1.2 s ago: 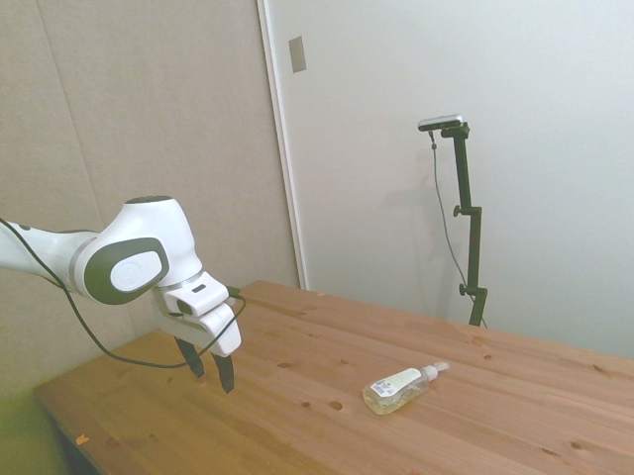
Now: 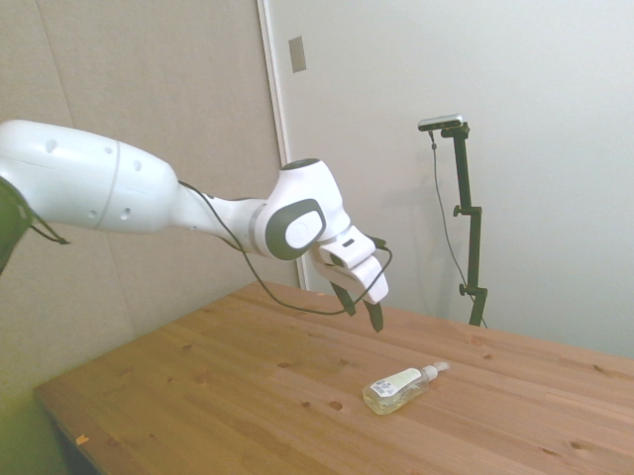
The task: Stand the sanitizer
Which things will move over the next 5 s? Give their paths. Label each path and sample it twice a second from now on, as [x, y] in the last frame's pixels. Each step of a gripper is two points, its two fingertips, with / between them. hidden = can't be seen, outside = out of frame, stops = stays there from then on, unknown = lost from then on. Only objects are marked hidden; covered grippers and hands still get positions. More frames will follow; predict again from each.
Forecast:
clear sanitizer pump bottle: [400, 389] [400, 389] [400, 389] [400, 389] [400, 389] [399, 388] [395, 375] [389, 350] [379, 331] [376, 328] [373, 330]
gripper: [384, 327]/[361, 313] [424, 341]/[401, 326] [443, 365]/[420, 347] [454, 380]/[430, 360] [452, 381]/[432, 364] [447, 379]/[434, 367] [437, 371]/[434, 368] [424, 321]/[422, 319] [393, 293]/[392, 291] [383, 293]/[381, 291] [381, 295]/[379, 294]

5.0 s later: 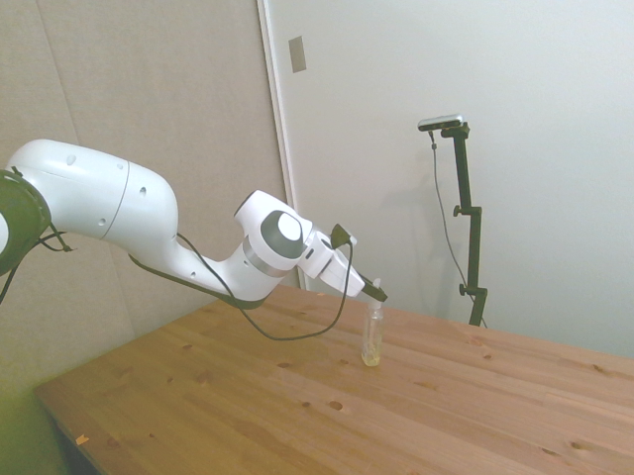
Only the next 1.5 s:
gripper: [381, 295]/[379, 294] [381, 297]/[377, 292] [372, 310]/[363, 299] [368, 319]/[354, 303]

